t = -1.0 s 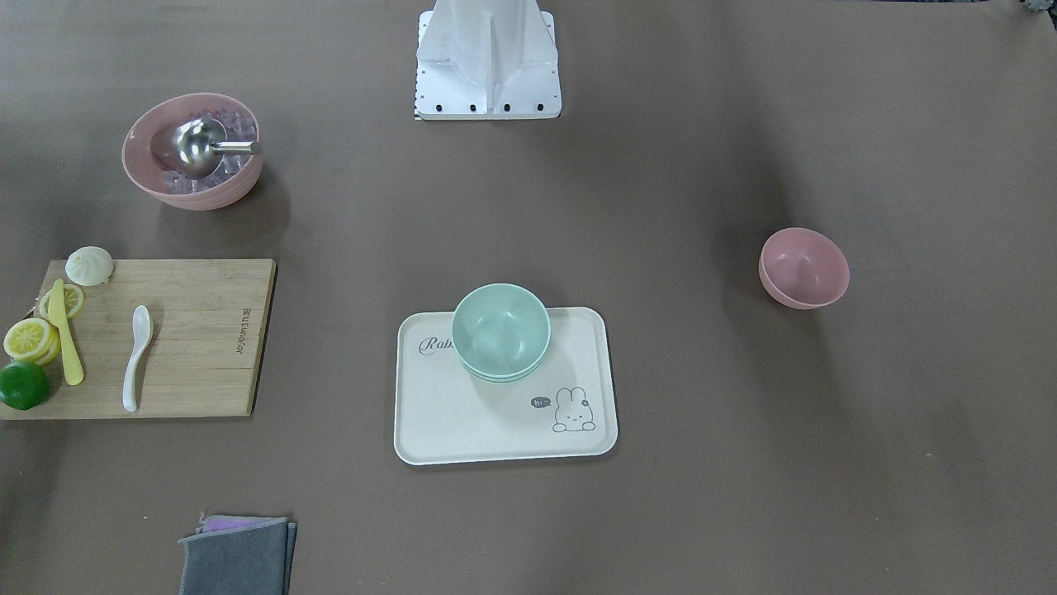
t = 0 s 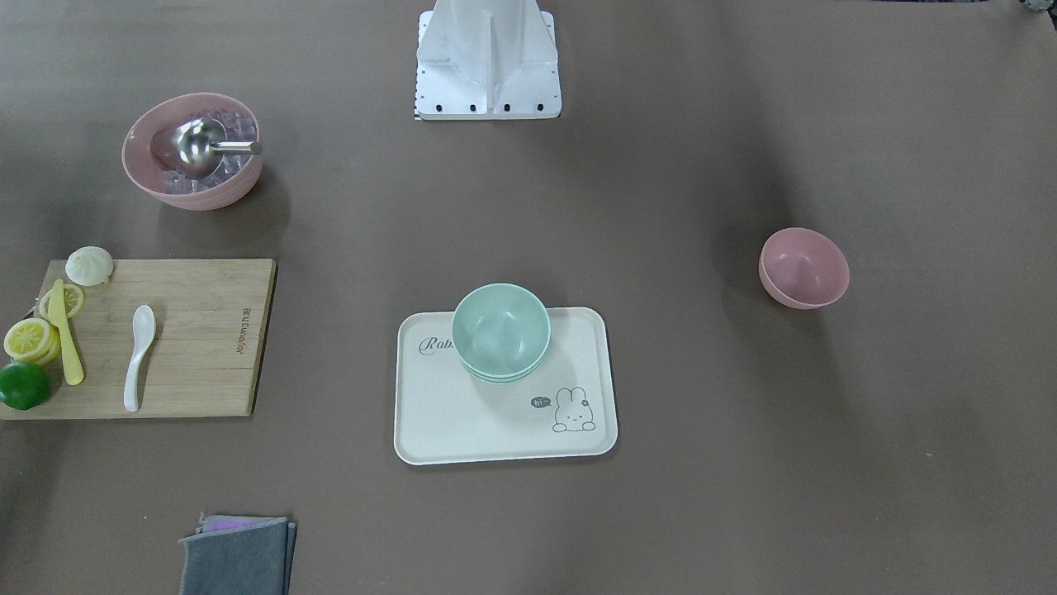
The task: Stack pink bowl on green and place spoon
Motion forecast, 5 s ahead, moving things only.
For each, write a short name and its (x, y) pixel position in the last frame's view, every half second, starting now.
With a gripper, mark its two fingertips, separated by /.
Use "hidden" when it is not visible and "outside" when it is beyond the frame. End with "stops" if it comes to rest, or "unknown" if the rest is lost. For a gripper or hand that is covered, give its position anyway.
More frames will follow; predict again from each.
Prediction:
small pink bowl: (804, 268) (804, 268) (804, 268) (804, 268) (804, 268) (804, 268) (804, 268) (759, 272) (696, 278) (626, 288) (551, 300)
robot's left gripper: outside outside outside outside (1054, 287)/(996, 280) (901, 275)/(850, 268) (857, 266)/(820, 259) (830, 264)/(828, 264) (764, 273)/(762, 273) (651, 287)/(649, 287) (579, 302)/(577, 301)
robot's right gripper: outside outside outside outside (11, 311)/outside (86, 341)/(11, 370) (151, 350)/(79, 376) (155, 356)/(84, 379) (172, 363)/(103, 384) (172, 373)/(106, 387) (169, 362)/(108, 369)

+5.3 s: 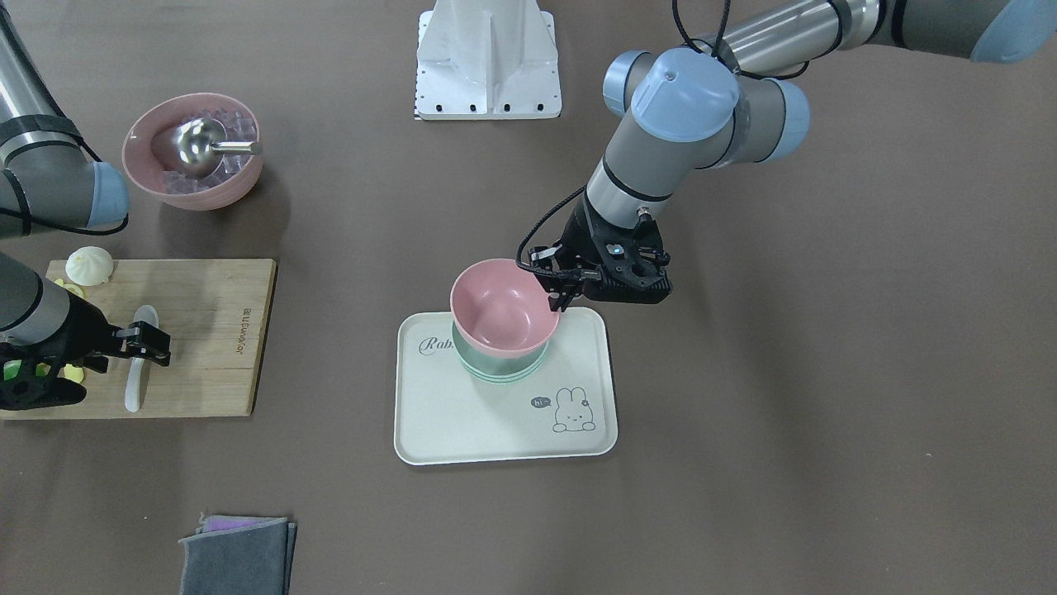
small pink bowl: (504, 307) (503, 315) (503, 322) stops
white spoon: (142, 354) (159, 357) (175, 360) (192, 364) (408, 348) (443, 340) (459, 332) (472, 326) stops
robot's left gripper: (560, 301)/(558, 301) (556, 304)/(554, 304) (574, 310)/(544, 308) (690, 271)/(632, 260) (795, 252)/(738, 240) (812, 251)/(754, 239) (814, 252)/(756, 241) (858, 263)/(800, 256) (984, 272)/(917, 263) (1006, 237)/(946, 227) (1020, 237)/(961, 227)
robot's right gripper: (167, 362)/(109, 368) (161, 364)/(120, 368) (159, 363)/(148, 365) (240, 378)/(228, 378) (420, 365)/(408, 363) (500, 356)/(486, 353) (476, 361)/(423, 352) (236, 381)/(171, 382) (0, 367)/outside outside outside

